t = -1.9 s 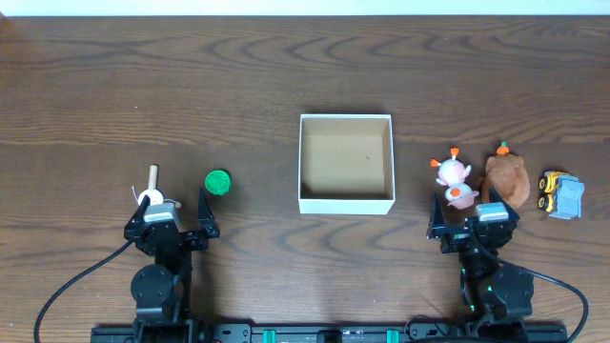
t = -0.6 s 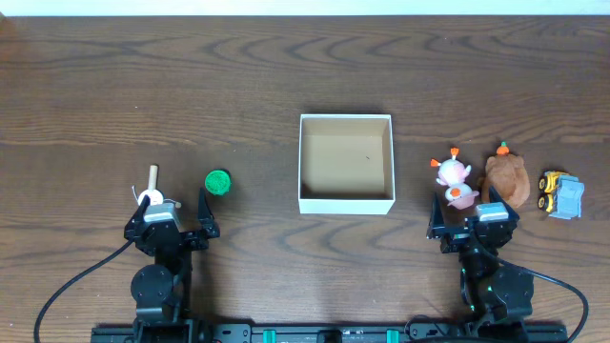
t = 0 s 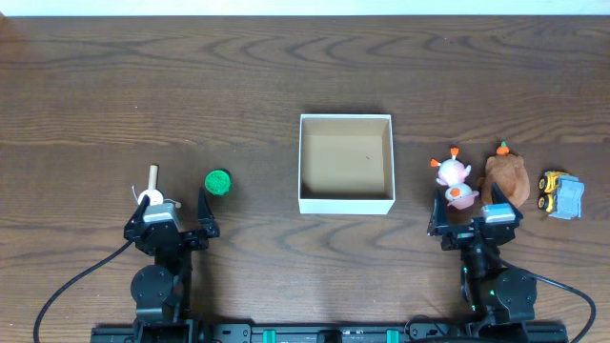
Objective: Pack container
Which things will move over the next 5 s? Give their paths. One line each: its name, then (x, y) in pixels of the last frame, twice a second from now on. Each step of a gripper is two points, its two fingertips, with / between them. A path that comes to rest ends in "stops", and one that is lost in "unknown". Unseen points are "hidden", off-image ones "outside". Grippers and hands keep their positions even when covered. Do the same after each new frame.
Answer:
white cardboard box: (346, 164) (346, 164) (346, 164) (346, 164) (342, 164) (334, 165) stops
brown capybara plush: (506, 177) (506, 177) (506, 177) (506, 177) (506, 177) (506, 177) (506, 177) (504, 177) (500, 175) (433, 146) (347, 118)
robot's right gripper: (436, 190)/(489, 185) (438, 178)/(490, 176) (423, 149)/(472, 147) (419, 153)/(429, 152) (377, 147)/(390, 146) (415, 145)/(453, 147) (498, 144)/(550, 161) (484, 172)/(522, 183) (500, 182)/(502, 182) (463, 119)/(464, 119) (351, 124)/(352, 123)

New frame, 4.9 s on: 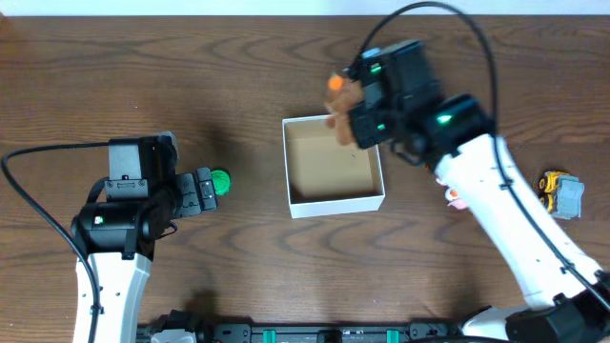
brown capybara plush: (346, 109) (350, 145) (349, 151) stops
yellow and blue toy truck: (561, 194) (561, 194) (561, 194) (561, 194) (561, 194) (561, 194) (561, 194) (559, 194) (554, 191) (551, 188) (500, 154)
robot's right gripper: (357, 116)/(358, 116) (355, 145)/(356, 145) (344, 153)/(359, 152) (337, 152)/(365, 149) (424, 87)/(478, 98) (569, 145)/outside (555, 186)/(596, 218) (543, 182)/(579, 206) (544, 182)/(567, 197) (546, 183)/(564, 195) (530, 143)/(551, 151)

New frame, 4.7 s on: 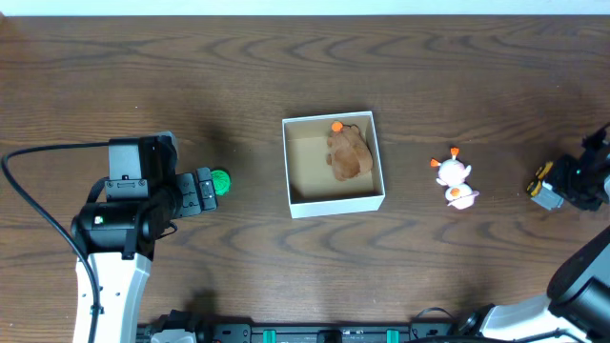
yellow and blue toy truck: (550, 187) (467, 132) (361, 128) (325, 148) (315, 156) stops
pink duck toy with orange feet: (456, 181) (456, 181) (456, 181) (456, 181) (456, 181) (456, 181) (456, 181) (456, 181) (453, 183) (434, 155) (381, 155)
robot's right gripper: (545, 180)/(563, 191) (481, 121)/(505, 124) (341, 143)/(363, 136) (316, 158)/(336, 153) (305, 162)/(323, 157) (292, 159)/(333, 145) (403, 115)/(457, 119) (458, 160)/(506, 175) (446, 185)/(468, 190) (449, 170)/(449, 170) (365, 147)/(367, 145)

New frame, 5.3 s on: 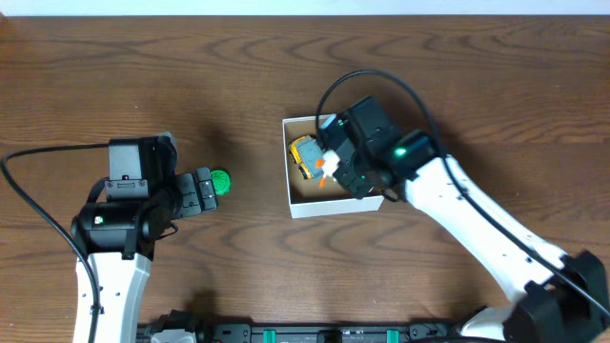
pink duck toy with orange feet: (344, 173) (337, 184) stops
robot's left gripper: (158, 193)/(208, 183) (158, 193)/(208, 183) (158, 195)/(208, 185) (179, 171)/(228, 166) (194, 178)/(237, 173) (194, 187)/(235, 181) (198, 187)/(231, 182) (204, 186)/(225, 182) (206, 175)/(225, 173) (287, 141)/(308, 147) (300, 168)/(328, 181)
robot's right gripper: (346, 170)/(348, 168) (336, 184)/(349, 168) (378, 121)/(420, 109) (466, 140)/(516, 157) (451, 160)/(497, 176) stops

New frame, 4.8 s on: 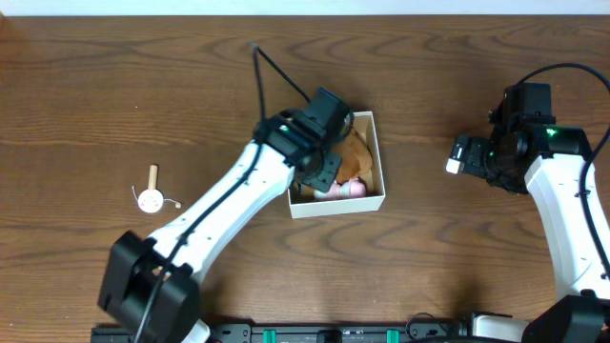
small rattle drum with wooden handle: (152, 192) (152, 192) (152, 192) (152, 192) (152, 192) (152, 192) (152, 192) (152, 192) (152, 192) (158, 188) (183, 174)
robot's left gripper: (306, 166)/(326, 175) (284, 156)/(328, 176) (137, 153)/(189, 134) (112, 205)/(149, 172) (132, 219)/(165, 189) (131, 206)/(166, 180) (125, 173)/(164, 158) (134, 177)/(167, 165) (145, 175)/(157, 171) (149, 174)/(153, 172) (171, 146)/(174, 145)

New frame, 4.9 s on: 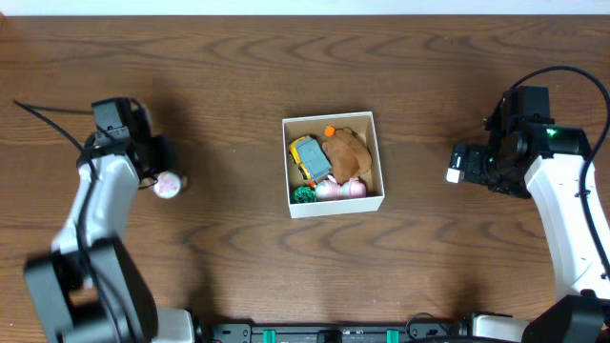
small rattle drum with wooden handle: (164, 177) (258, 161) (280, 172) (302, 183) stops
robot's left gripper: (159, 156)/(163, 155) (269, 131)/(273, 132) (324, 155)/(326, 157) (305, 137)/(339, 170) (200, 132)/(251, 137) (172, 134)/(224, 131) (157, 178)/(214, 177) (150, 210)/(208, 212) (154, 222)/(211, 224) (158, 236)/(213, 238) (158, 236)/(213, 238)
robot's right gripper: (450, 172)/(498, 185) (450, 172)/(498, 184) (450, 171)/(498, 184) (450, 171)/(498, 183) (427, 161)/(475, 164) (409, 141)/(458, 137) (453, 163)/(512, 167) (456, 214)/(509, 221) (453, 230)/(506, 238) (449, 222)/(501, 226) (440, 190)/(496, 185)

